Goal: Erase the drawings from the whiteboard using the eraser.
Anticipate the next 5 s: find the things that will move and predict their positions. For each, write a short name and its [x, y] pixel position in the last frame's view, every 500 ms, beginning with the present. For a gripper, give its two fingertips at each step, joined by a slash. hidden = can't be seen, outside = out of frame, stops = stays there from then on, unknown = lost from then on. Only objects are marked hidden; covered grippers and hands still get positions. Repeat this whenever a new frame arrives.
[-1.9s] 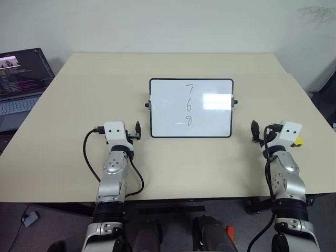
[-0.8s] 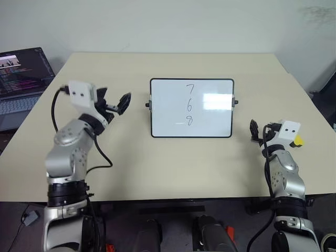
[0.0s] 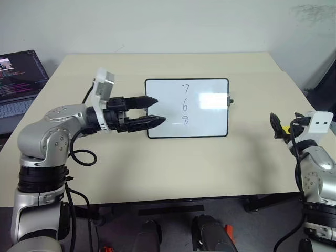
yellow and black eraser: [290, 134] [290, 134] [290, 134] [290, 134] [290, 134] [290, 134] [290, 134] [289, 134] [284, 101] [234, 76] [191, 84]
left gripper: [158, 101]/[166, 119] [181, 114]/[188, 135] [195, 123]/[201, 146] [194, 125]/[201, 147] [193, 125]/[201, 147] [192, 124]/[199, 146] [191, 123]/[198, 145] [190, 123]/[198, 144] [180, 117]/[188, 138] [138, 108]/[152, 125] [130, 100]/[146, 117]
right gripper: [271, 112]/[295, 112] [276, 122]/[298, 119] [278, 126]/[300, 124] [278, 127]/[300, 127] [278, 128]/[300, 128] [278, 128]/[299, 130] [279, 129]/[295, 131] [280, 131]/[291, 131] [278, 101]/[289, 99] [228, 79]/[239, 72] [187, 88]/[195, 80]

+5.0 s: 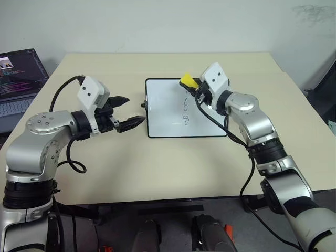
yellow and black eraser: [191, 84] [193, 86] [199, 87] [187, 89] [181, 88] [200, 85] [187, 87] [178, 88] [179, 90] [181, 92] [184, 91]
right gripper: [187, 88]/[195, 80] [190, 89]/[197, 81] [196, 91]/[203, 83] [184, 93]/[191, 84] [178, 92]/[184, 83] [197, 89]/[204, 80] [183, 91]/[190, 82] [175, 92]/[181, 83] [176, 94]/[182, 85] [178, 96]/[183, 87] [181, 96]/[186, 87]

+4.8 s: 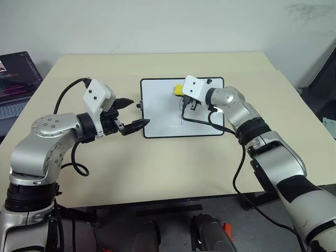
yellow and black eraser: [182, 92] [186, 91] [187, 91] [187, 90] [195, 77] [219, 61] [274, 70] [247, 74] [213, 80] [183, 90] [183, 94]
left gripper: [134, 101]/[150, 120] [135, 101]/[151, 120] [135, 101]/[151, 120] [135, 101]/[151, 120] [135, 101]/[151, 120] [134, 101]/[149, 120] [132, 105]/[147, 122] [130, 110]/[145, 127] stops
right gripper: [180, 96]/[185, 87] [183, 95]/[188, 86] [184, 96]/[189, 86] [185, 95]/[189, 85] [192, 82]/[198, 72] [216, 66]/[224, 56] [271, 72]/[282, 68] [244, 79]/[253, 71] [210, 87]/[216, 75] [182, 95]/[185, 84] [181, 99]/[184, 89]

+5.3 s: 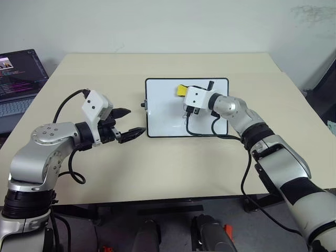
yellow and black eraser: [185, 91] [186, 102] [185, 110] [200, 89] [196, 94] [191, 102] [197, 85] [210, 56] [267, 44] [289, 65] [283, 66]
left gripper: [131, 111]/[146, 128] [131, 110]/[146, 128] [131, 109]/[146, 127] [131, 108]/[146, 125] [131, 108]/[147, 125] [132, 108]/[147, 125] [133, 108]/[148, 126] [134, 109]/[149, 127] [133, 109]/[148, 128] [110, 106]/[124, 124] [131, 113]/[144, 130]
right gripper: [184, 97]/[187, 87] [185, 107]/[187, 98] [184, 115]/[185, 105] [198, 94]/[201, 83] [195, 100]/[197, 89] [191, 106]/[192, 96] [196, 91]/[198, 80] [206, 62]/[215, 51] [261, 49]/[274, 44] [284, 67]/[296, 64] [279, 68]/[290, 64]

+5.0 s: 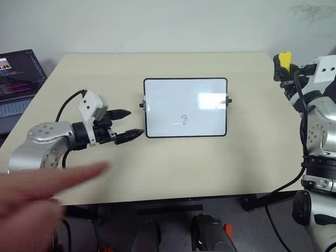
yellow and black eraser: [283, 66] [280, 67] [279, 68] [267, 72] [230, 86] [206, 96] [187, 103] [189, 108] [190, 112] [193, 110] [192, 120]
left gripper: [131, 113]/[144, 130] [137, 109]/[151, 125] [152, 109]/[169, 125] [155, 114]/[175, 127] [154, 114]/[174, 127] [154, 114]/[174, 127] [154, 114]/[174, 127] [155, 114]/[175, 126] stops
right gripper: [279, 68]/[290, 64] [276, 69]/[288, 65] [275, 70]/[286, 66] [263, 75]/[274, 69] [227, 92]/[234, 81] [204, 101]/[208, 91] [186, 108]/[187, 99] [188, 113]/[189, 103] [190, 117]/[190, 107] [193, 115]/[193, 105] [191, 124]/[192, 115]

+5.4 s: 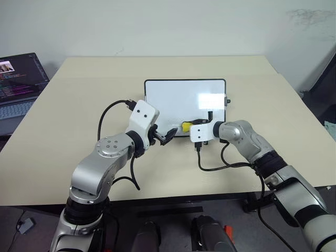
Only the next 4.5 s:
yellow and black eraser: [190, 127] [201, 94] [251, 60] [287, 76] [292, 107] [296, 119] [299, 130] [301, 135] stops
left gripper: [158, 115]/[178, 128] [158, 115]/[178, 128] [158, 115]/[178, 128] [158, 115]/[178, 127] [158, 114]/[178, 127] [158, 114]/[178, 127] [158, 114]/[178, 127] [151, 112]/[172, 124] [133, 108]/[155, 117] [114, 104]/[138, 109]
right gripper: [190, 131]/[190, 122] [199, 100]/[204, 89] [246, 64]/[256, 57] [282, 78]/[294, 75] [286, 107]/[299, 106] [288, 116]/[304, 116] [290, 125]/[310, 127] [283, 125]/[307, 126] [266, 118]/[289, 117] [248, 110]/[271, 108]

